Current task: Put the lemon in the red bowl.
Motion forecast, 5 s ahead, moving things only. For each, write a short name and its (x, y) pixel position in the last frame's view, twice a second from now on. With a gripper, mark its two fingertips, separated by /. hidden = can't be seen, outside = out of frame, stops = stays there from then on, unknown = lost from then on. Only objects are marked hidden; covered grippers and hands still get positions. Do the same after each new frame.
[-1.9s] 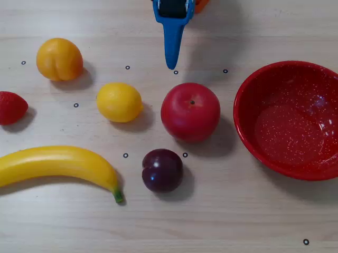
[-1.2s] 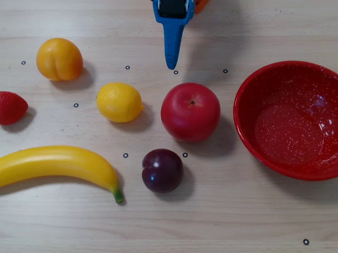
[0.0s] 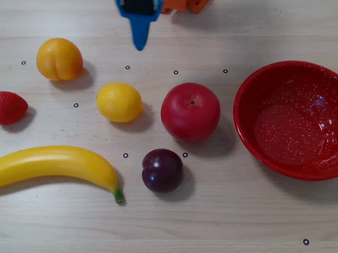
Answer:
blue gripper: (140, 50)/(141, 47) (124, 57)/(128, 51) (116, 89)/(121, 51) (114, 117)/(116, 60) (117, 131)/(117, 71) (118, 145)/(117, 82) (116, 150)/(116, 84) (116, 152)/(115, 86) (116, 152)/(115, 86) (117, 152)/(114, 86) (119, 149)/(114, 86)

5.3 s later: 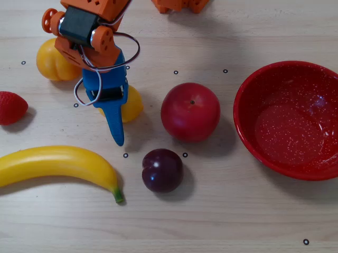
yellow lemon: (119, 102) (119, 103) (118, 86) (138, 66) (226, 53) (286, 79) (300, 114) (313, 138) (308, 141) (304, 143) (300, 147)
blue gripper: (120, 145)/(114, 86) (119, 133)/(111, 87) (118, 116)/(109, 71) (139, 100)/(135, 50) (236, 86)/(215, 42) (307, 108)/(263, 74) (322, 132)/(276, 106) (304, 112)/(277, 94) (256, 98)/(239, 84) (207, 84)/(201, 74) (168, 73)/(170, 65)

